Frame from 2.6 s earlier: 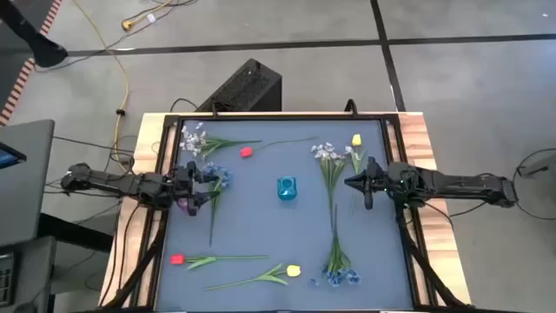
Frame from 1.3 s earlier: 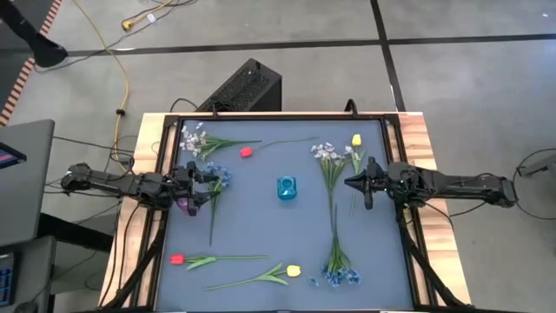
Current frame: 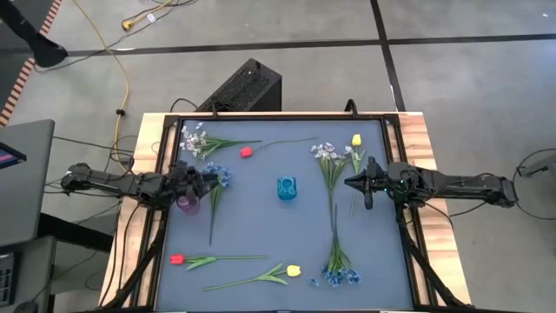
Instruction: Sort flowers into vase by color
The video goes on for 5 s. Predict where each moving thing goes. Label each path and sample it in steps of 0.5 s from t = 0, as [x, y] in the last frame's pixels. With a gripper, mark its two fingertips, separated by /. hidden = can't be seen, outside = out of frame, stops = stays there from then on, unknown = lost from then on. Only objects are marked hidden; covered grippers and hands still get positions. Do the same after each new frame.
white flower bunch: [330, 170] [330, 170] [330, 170] [330, 170] [330, 170] [330, 170] [330, 170] [330, 170] [330, 169] [328, 167] [325, 157]
robot's left gripper: [218, 176]/[219, 183] [218, 177]/[219, 182] [212, 163]/[213, 174] [205, 149]/[208, 163] [220, 144]/[224, 161] [225, 145]/[228, 154] [229, 150]/[229, 150] [227, 140]/[228, 141] [227, 142]/[229, 145] [227, 143]/[228, 146] [225, 146]/[226, 150]
robot's right gripper: [344, 183]/[345, 181] [343, 181]/[344, 179] [342, 170]/[342, 168] [331, 169]/[331, 167] [313, 162]/[313, 160] [309, 170]/[311, 167] [327, 175]/[339, 170] [332, 177]/[345, 175] [328, 180]/[340, 179] [325, 183]/[335, 183] [325, 171]/[326, 171]

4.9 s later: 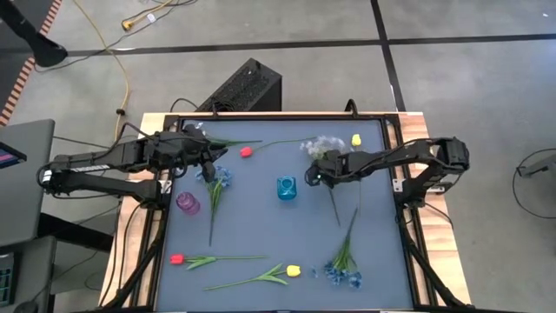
white flower bunch: [327, 165] [318, 123] [299, 114] [290, 130] [295, 139] [292, 142] [290, 147] [293, 149] [285, 151] [272, 155] [271, 156]
robot's left gripper: [225, 146]/[226, 150] [222, 149]/[224, 152] [230, 157]/[231, 159] [233, 168]/[234, 169] [233, 169]/[233, 169] [233, 167]/[233, 168] [233, 167]/[233, 168] [233, 167]/[233, 168] [233, 167]/[233, 168] [232, 168]/[233, 168] [228, 159]/[228, 160]
robot's right gripper: [326, 175]/[327, 175] [318, 143]/[319, 143] [292, 134]/[293, 133] [286, 146]/[286, 145] [292, 154]/[292, 153] [287, 159]/[288, 157] [286, 164]/[287, 162] [292, 167]/[295, 160] [293, 175]/[297, 164] [314, 180]/[318, 169] [318, 209]/[320, 198]

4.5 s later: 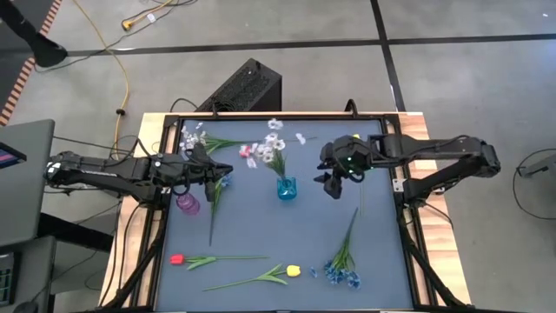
white flower bunch: [208, 143] [208, 143] [208, 143] [208, 143] [207, 142] [204, 140] [200, 132] [200, 150] [207, 176] [215, 203] [220, 218]
robot's left gripper: [232, 168]/[233, 168] [228, 159]/[228, 160] [229, 140]/[232, 145] [226, 136]/[229, 147] [220, 136]/[221, 146] [218, 139]/[218, 139] [212, 119]/[213, 120] [207, 133]/[208, 133] [199, 152]/[199, 152] [226, 187]/[226, 188] [235, 200]/[235, 201]
robot's right gripper: [314, 180]/[318, 169] [318, 209]/[320, 198] [319, 214]/[322, 203] [320, 216]/[323, 205] [320, 216]/[323, 204] [320, 217]/[323, 205] [306, 217]/[305, 203] [292, 196]/[291, 176] [257, 190]/[258, 176] [245, 180]/[243, 175] [246, 188]/[242, 186]

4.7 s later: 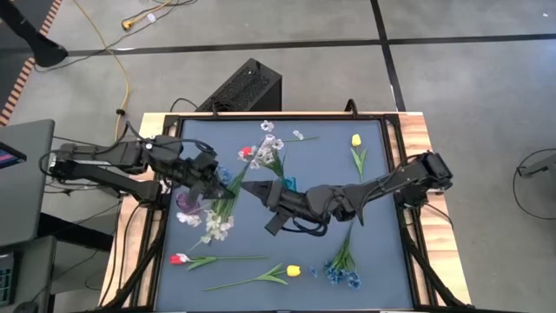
white flower bunch: [219, 214] [221, 220] [224, 227] [223, 234] [244, 215] [286, 180] [330, 161] [308, 160] [296, 155] [284, 157] [282, 158]
robot's left gripper: [233, 195]/[233, 195] [238, 208]/[238, 208] [245, 209]/[244, 209] [246, 205]/[245, 207] [235, 187]/[229, 195] [213, 157]/[207, 167] [219, 154]/[215, 164] [221, 157]/[218, 167] stops
robot's right gripper: [245, 187]/[242, 184] [246, 188]/[242, 186] [248, 195]/[246, 194] [247, 197]/[246, 196] [264, 203]/[264, 202] [306, 188]/[306, 186] [306, 170]/[307, 168] [291, 169]/[292, 168] [289, 164]/[289, 162] [282, 171]/[282, 170] [282, 172]/[283, 169]

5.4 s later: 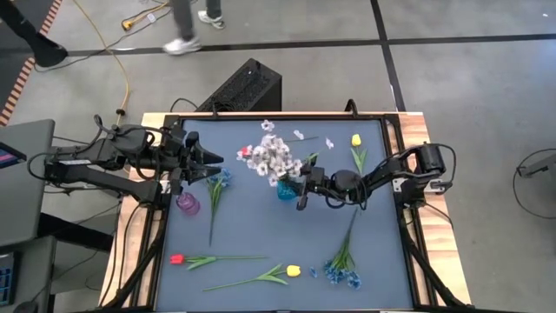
white flower bunch: [280, 164] [280, 171] [281, 178] stops
yellow tulip: [359, 163] [359, 163] [359, 163] [359, 163] [359, 163] [359, 163] [354, 160] [344, 137] [337, 116] [336, 132] [321, 140]
robot's left gripper: [222, 160]/[219, 170] [222, 161]/[219, 170] [222, 161]/[219, 171] [223, 159]/[221, 169] [234, 163]/[232, 174] [234, 164]/[233, 175] [238, 174]/[236, 182] [232, 170]/[229, 179] stops
robot's right gripper: [279, 178]/[282, 169] [282, 190]/[285, 176] [312, 195]/[314, 183] [335, 182]/[344, 176] [352, 171]/[363, 169] [357, 171]/[367, 168] [355, 171]/[356, 171] [335, 147]/[335, 146] [319, 131]/[319, 131] [319, 141]/[320, 141] [309, 147]/[309, 147]

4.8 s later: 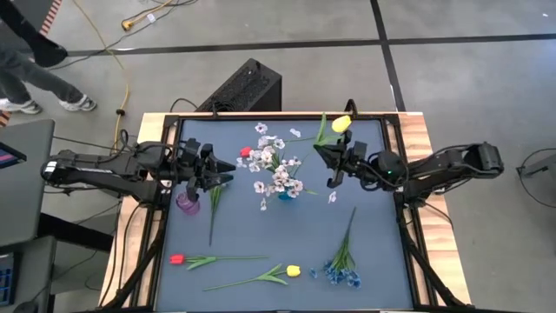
yellow tulip: [325, 137] [315, 145] [305, 154] [301, 161] [304, 166] [307, 168] stops
robot's left gripper: [234, 168]/[232, 177] [234, 168]/[232, 177] [234, 168]/[232, 177] [234, 169]/[232, 177] [234, 170]/[232, 178] [234, 171]/[232, 180] [231, 194]/[227, 202] [230, 231]/[225, 241] [236, 280]/[233, 291] [249, 282]/[248, 294] [251, 276]/[252, 287]
robot's right gripper: [313, 145]/[313, 145] [305, 151]/[305, 150] [297, 164]/[297, 164] [293, 171]/[294, 168] [294, 175]/[296, 167] [308, 189]/[309, 178] [321, 212]/[320, 201] [333, 250]/[333, 239] [345, 302]/[341, 285] outside/[336, 298] [333, 311]/[330, 294]

